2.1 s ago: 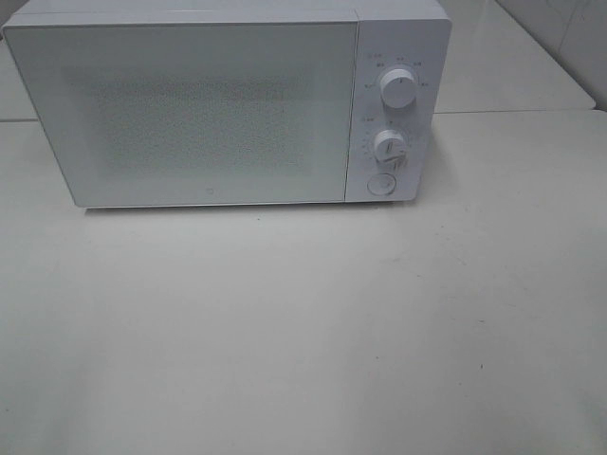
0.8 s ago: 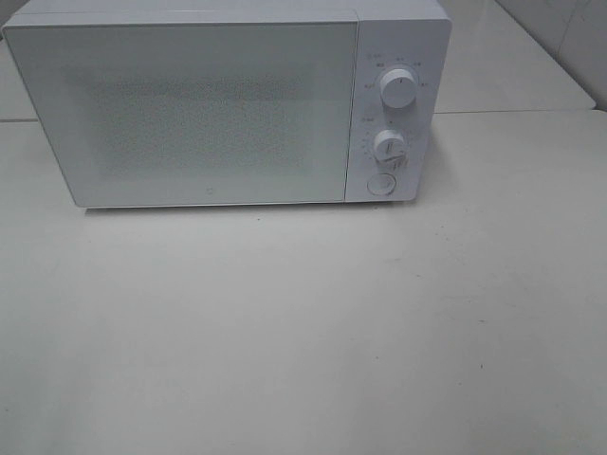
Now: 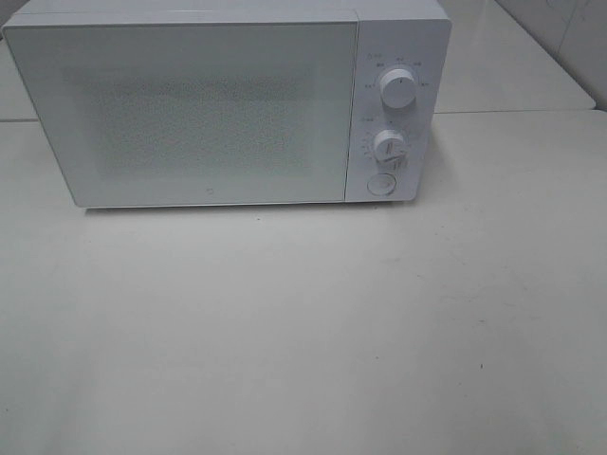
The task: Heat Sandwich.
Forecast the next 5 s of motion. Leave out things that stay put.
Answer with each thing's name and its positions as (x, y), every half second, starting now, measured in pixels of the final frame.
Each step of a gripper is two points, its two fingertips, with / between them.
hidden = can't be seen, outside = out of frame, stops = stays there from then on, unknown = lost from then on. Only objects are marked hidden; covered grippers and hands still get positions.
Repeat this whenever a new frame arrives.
black robot gripper: outside outside outside outside (495, 64)/(505, 64) (435, 101)/(445, 102) (401, 137)/(410, 138) (392, 150)/(401, 152) (403, 154)/(409, 159) (412, 171)/(415, 178) (410, 201)/(411, 209)

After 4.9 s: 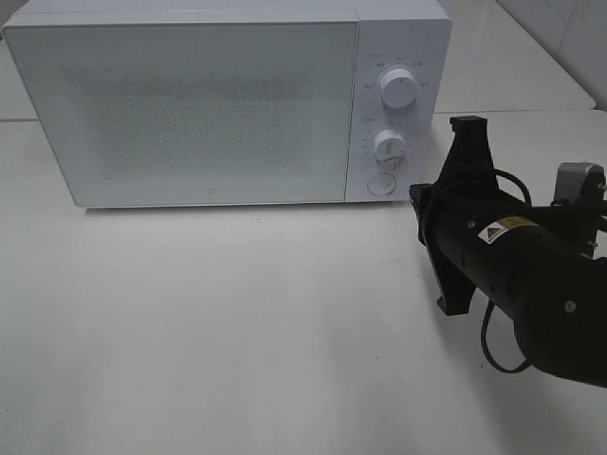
white microwave door: (193, 114) (193, 114) (193, 114) (193, 114) (193, 114) (192, 120) (176, 149) (134, 192) (109, 210) stops
black robot gripper: (415, 189)/(417, 196) (396, 215)/(397, 222) (386, 198)/(387, 206) (384, 187)/(384, 193) (382, 184)/(383, 191) (380, 181)/(380, 188) (378, 179)/(378, 186) (379, 178)/(379, 185) (381, 175)/(381, 181) (394, 180)/(394, 187) (384, 188)/(386, 195)

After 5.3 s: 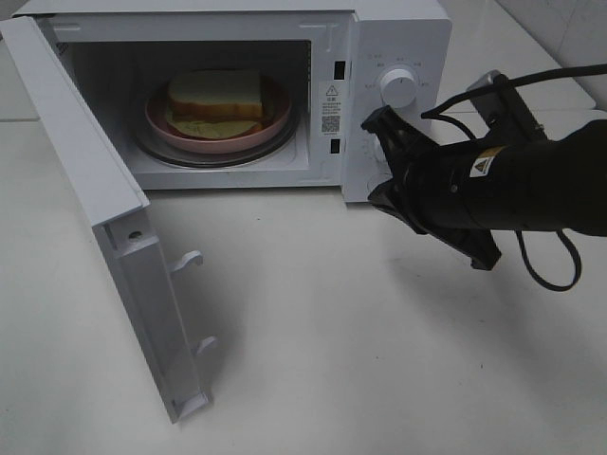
black robot gripper: (371, 193)/(375, 200) (398, 234)/(403, 240) (425, 275)/(432, 281) (443, 294)/(450, 300) (455, 298)/(459, 305) (446, 275)/(449, 282) (390, 237)/(393, 244) (341, 208)/(344, 218) (302, 185)/(303, 199) (269, 160)/(270, 182) (248, 134)/(246, 169)

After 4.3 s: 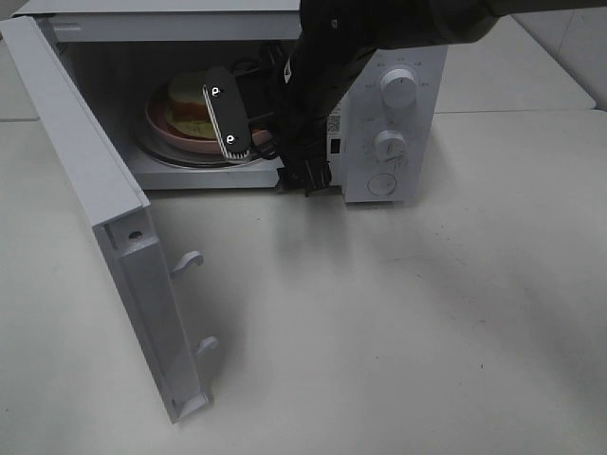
pink plate: (218, 114) (218, 114) (218, 114) (221, 115) (225, 116) (226, 117) (217, 118) (215, 124) (219, 137) (250, 151) (284, 169)
sandwich: (216, 102) (216, 102) (216, 102) (219, 104) (223, 107) (224, 109) (217, 111) (216, 117) (219, 131) (249, 145) (284, 163)
black robot gripper: (278, 171)/(279, 188) (256, 144)/(256, 174) (240, 121)/(238, 159) (245, 120)/(243, 150) (250, 123)/(248, 144) (253, 125)/(251, 138) (250, 122)/(247, 135) (252, 128)/(249, 141) (264, 145)/(261, 158) (303, 159)/(300, 172) (348, 178)/(343, 191)

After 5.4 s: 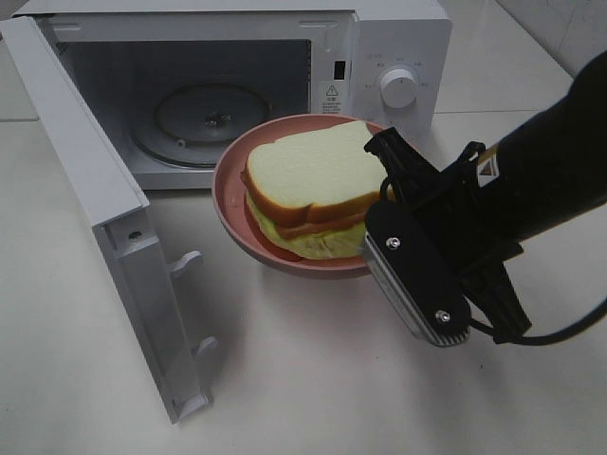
pink plate: (316, 196) (378, 210) (460, 214) (535, 196) (590, 192) (605, 217) (605, 250) (605, 277) (602, 291) (603, 295) (605, 296)
sandwich: (318, 189) (384, 202) (464, 205) (539, 187) (585, 176) hidden hidden (605, 271) (605, 284) stops
black robot gripper: (395, 208)/(389, 221) (481, 228)/(474, 241) (562, 241)/(556, 255) (599, 233)/(597, 246) (605, 235)/(605, 248) (605, 260)/(605, 272) (597, 291)/(596, 303) (570, 311)/(566, 322) (561, 317)/(556, 328) (560, 314)/(550, 328) (560, 307)/(541, 330)

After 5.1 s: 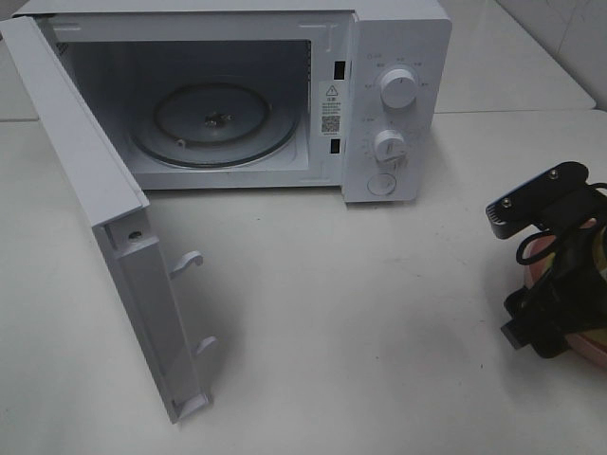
black robot gripper: (560, 306)/(540, 331) (555, 285)/(526, 314) outside outside outside outside outside outside outside outside outside

